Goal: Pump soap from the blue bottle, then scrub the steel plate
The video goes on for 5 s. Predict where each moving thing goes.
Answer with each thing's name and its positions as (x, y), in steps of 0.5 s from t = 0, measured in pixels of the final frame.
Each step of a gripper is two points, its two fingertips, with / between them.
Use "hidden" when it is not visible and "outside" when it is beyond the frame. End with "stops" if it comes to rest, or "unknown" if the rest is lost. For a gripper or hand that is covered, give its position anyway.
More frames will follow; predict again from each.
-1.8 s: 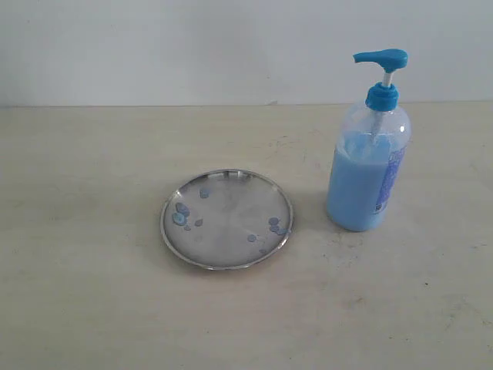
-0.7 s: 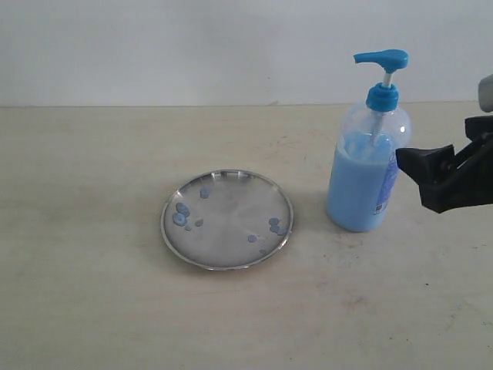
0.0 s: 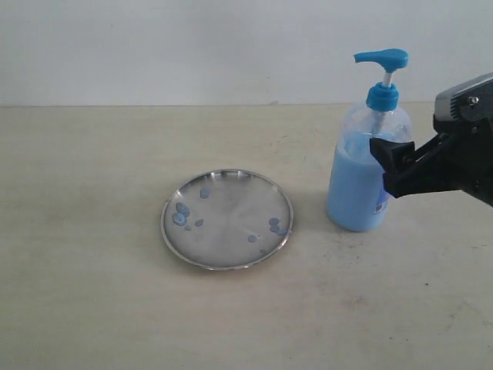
blue soap pump bottle: (368, 156) (368, 156) (368, 156) (368, 156) (365, 150) (363, 147) (359, 148) (345, 151) (331, 148) (318, 146) (320, 143)
robot's right gripper: (375, 145)/(427, 123) (369, 135)/(422, 121) (362, 150)/(431, 137) (346, 150)/(410, 134) (327, 165)/(373, 148) (330, 164)/(370, 149) (320, 168)/(357, 151) (315, 172)/(350, 153) (310, 170)/(344, 148) (291, 171)/(325, 147) (294, 170)/(327, 143)

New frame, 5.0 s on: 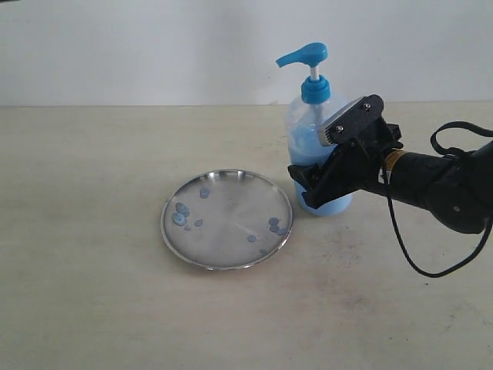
blue soap pump bottle: (320, 143) (320, 143) (320, 143) (320, 143) (322, 143) (324, 143) (328, 142) stops
robot's left gripper: outside outside (321, 15)/(323, 17) (325, 30)/(327, 32) (326, 47)/(328, 49) (331, 62)/(333, 64) outside outside outside outside outside
robot's right gripper: (294, 170)/(327, 143) (295, 171)/(328, 144) (295, 171)/(328, 144) (296, 171)/(328, 144) (296, 171)/(329, 144) (297, 171)/(330, 144) (300, 166)/(336, 144) (300, 162)/(338, 146) (300, 162)/(338, 146) (295, 161)/(341, 143) (297, 167)/(343, 147)

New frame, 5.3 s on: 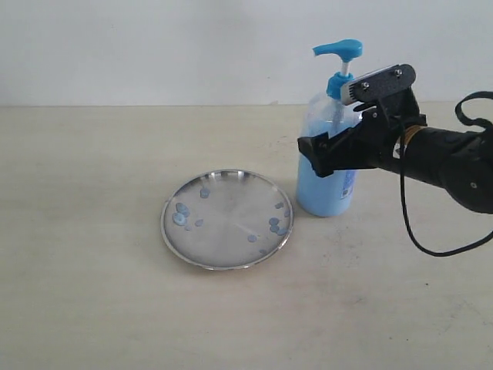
blue soap pump bottle: (331, 143) (341, 143) (346, 143) stops
robot's left gripper: outside outside outside outside outside (188, 176)/(191, 177) (221, 193)/(224, 193) (180, 218)/(182, 219) (204, 216)/(204, 218) (224, 213)/(225, 215) (247, 194)/(248, 196)
robot's right gripper: (303, 143)/(352, 123) (331, 133)/(387, 111) (437, 97)/(467, 92) outside outside outside stops

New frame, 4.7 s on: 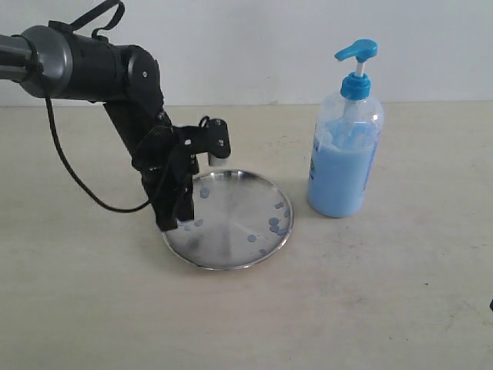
robot's left gripper: (192, 214)/(192, 216) (207, 216)/(207, 218) (197, 210)/(198, 212) (216, 211)/(217, 213) (122, 111)/(125, 114) outside outside outside outside outside outside

